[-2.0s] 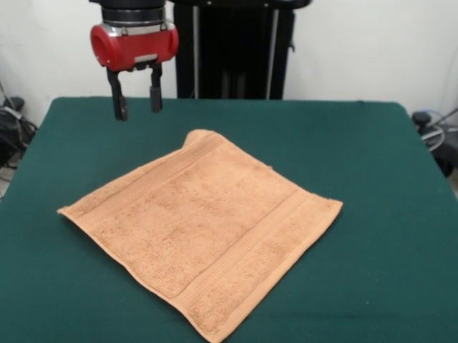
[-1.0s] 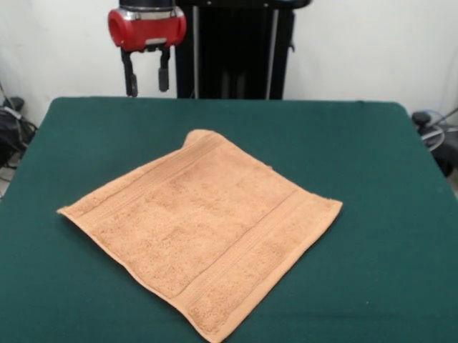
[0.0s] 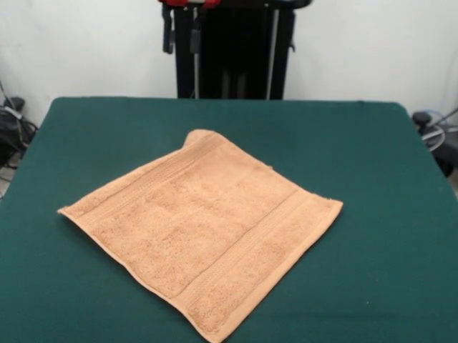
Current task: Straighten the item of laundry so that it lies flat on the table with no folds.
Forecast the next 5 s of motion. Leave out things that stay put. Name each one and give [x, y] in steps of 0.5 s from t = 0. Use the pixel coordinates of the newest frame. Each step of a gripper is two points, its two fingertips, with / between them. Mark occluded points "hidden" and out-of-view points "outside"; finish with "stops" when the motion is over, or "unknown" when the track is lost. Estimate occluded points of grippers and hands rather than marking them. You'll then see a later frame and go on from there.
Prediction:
gripper: [191, 52]/[173, 53] [204, 42]/[187, 43] [205, 29]/[188, 30] [233, 45]/[215, 48] [235, 67]/[216, 71] [235, 80]/[216, 85] [241, 85]/[223, 91] [247, 97]/[228, 104] [261, 119]/[242, 126] [266, 130]/[246, 138] [237, 129]/[216, 136]

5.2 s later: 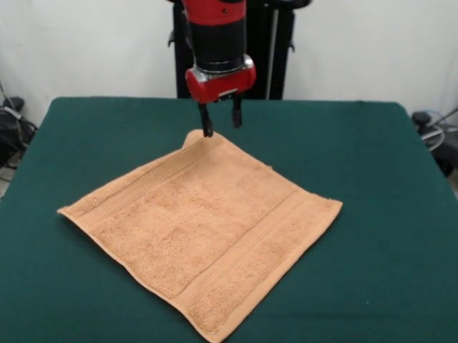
gripper: [235, 126]/[215, 134] [238, 127]/[219, 134] [240, 130]/[222, 137] [254, 125]/[237, 131] [235, 123]/[216, 129] [200, 117]/[179, 122] [198, 117]/[178, 122] [205, 119]/[186, 126] [193, 119]/[175, 125] [177, 107]/[158, 112] [188, 104]/[170, 109]

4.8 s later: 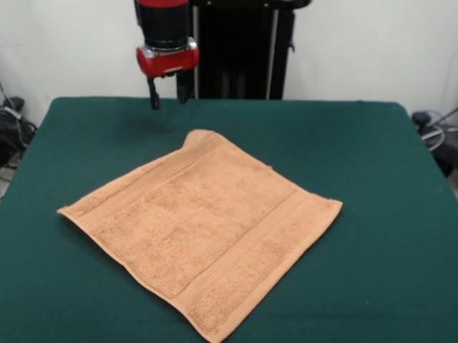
gripper: [182, 102]/[163, 107] [196, 108]/[177, 114] [198, 119]/[179, 126] [203, 134]/[184, 141] [207, 155]/[188, 163] [206, 156]/[188, 164] [206, 156]/[188, 164] [206, 156]/[188, 164] [195, 162]/[195, 162] [205, 158]/[187, 165] [205, 158]/[187, 165]

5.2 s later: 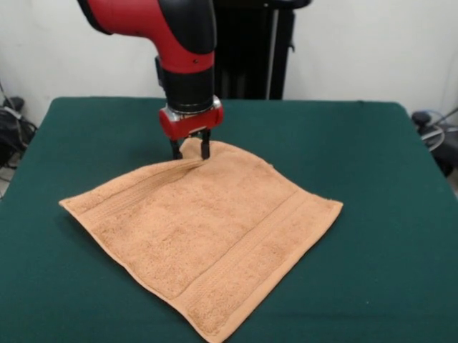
gripper: [205, 158]/[187, 165] [205, 158]/[187, 165] [201, 153]/[183, 161] [199, 150]/[181, 158] [199, 129]/[181, 136] [193, 110]/[175, 117] [200, 112]/[181, 119] [207, 117]/[188, 125] [206, 121]/[187, 128] [204, 139]/[183, 145] [211, 147]/[190, 153]

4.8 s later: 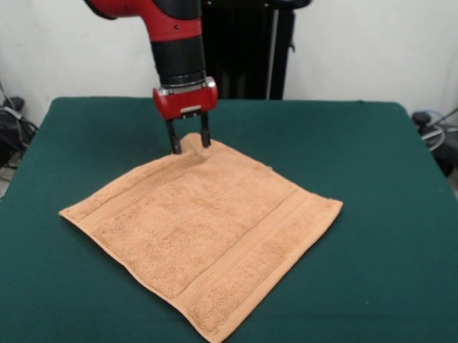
gripper: [205, 145]/[184, 151] [212, 147]/[192, 153] [214, 147]/[194, 153] [217, 147]/[196, 153] [236, 141]/[215, 149] [240, 143]/[221, 151] [240, 147]/[222, 155] [239, 147]/[220, 156] [214, 136]/[194, 144] [177, 111]/[157, 119] [170, 105]/[149, 112]

